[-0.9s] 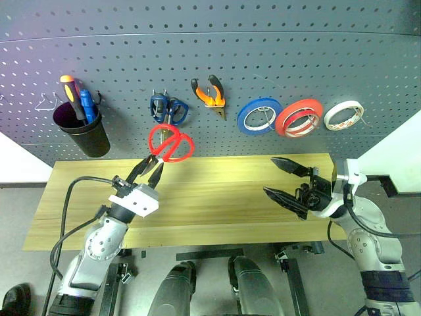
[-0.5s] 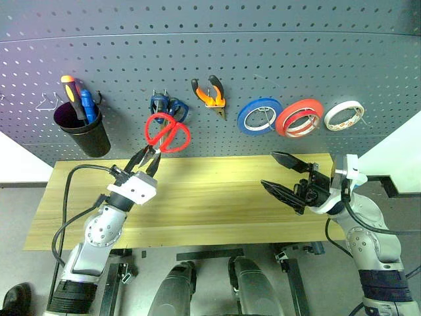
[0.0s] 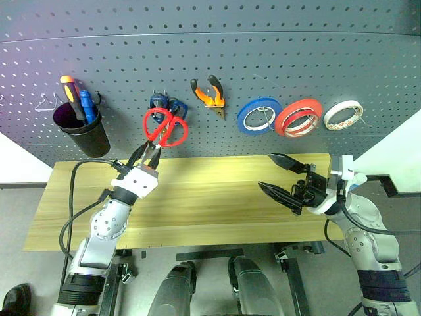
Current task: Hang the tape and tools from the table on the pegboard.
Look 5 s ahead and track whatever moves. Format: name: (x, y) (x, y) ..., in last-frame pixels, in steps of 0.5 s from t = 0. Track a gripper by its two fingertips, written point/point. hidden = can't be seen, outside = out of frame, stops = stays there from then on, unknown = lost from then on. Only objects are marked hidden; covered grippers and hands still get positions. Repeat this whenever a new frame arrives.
red-handled scissors: (164, 130) (162, 127) (160, 126) (164, 126) (166, 126) (165, 122) (162, 119) (157, 117) (157, 116) (160, 117) (166, 124)
red-handled screwdriver: hidden hidden (118, 204) (118, 204) (118, 204) (117, 202) (116, 201) (115, 200) (117, 197) (112, 190) (105, 171)
left gripper: (149, 141)/(160, 147) (143, 136)/(160, 145) (142, 149)/(168, 166) (108, 174)/(137, 183) (86, 197)/(125, 196) (86, 200)/(125, 194) (92, 197)/(126, 192) (102, 193)/(125, 190) (110, 189)/(125, 188) (110, 181)/(121, 181) (102, 163)/(114, 163)
right gripper: (257, 182)/(267, 155) (257, 185)/(266, 157) (257, 187)/(267, 158) (249, 199)/(252, 165) (244, 199)/(246, 165) (248, 198)/(253, 166) (254, 199)/(260, 167) (258, 199)/(265, 168) (256, 197)/(262, 167) (252, 200)/(255, 168) (245, 193)/(248, 161)

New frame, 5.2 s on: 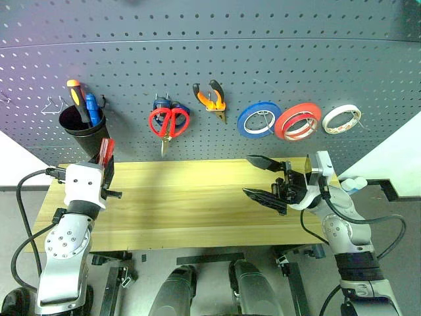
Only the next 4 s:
red-handled scissors: (168, 126) (172, 131) (169, 135) (170, 135) (170, 135) (170, 135) (169, 135) stops
red-handled screwdriver: (103, 163) (101, 124) (84, 68) (87, 83) (94, 107) (99, 123) (107, 128) stops
left gripper: (100, 155)/(112, 155) (97, 113)/(111, 117) (78, 53)/(95, 58) (73, 66)/(98, 72) (68, 90)/(103, 97) (77, 98)/(117, 111) (131, 94)/(163, 117) (141, 137)/(172, 150) (134, 175)/(162, 185)
right gripper: (242, 189)/(245, 157) (246, 176)/(251, 147) (245, 176)/(251, 149) (248, 178)/(254, 150) (252, 178)/(259, 151) (253, 177)/(261, 151) (251, 169)/(261, 145) (259, 170)/(278, 156) (268, 180)/(295, 174)

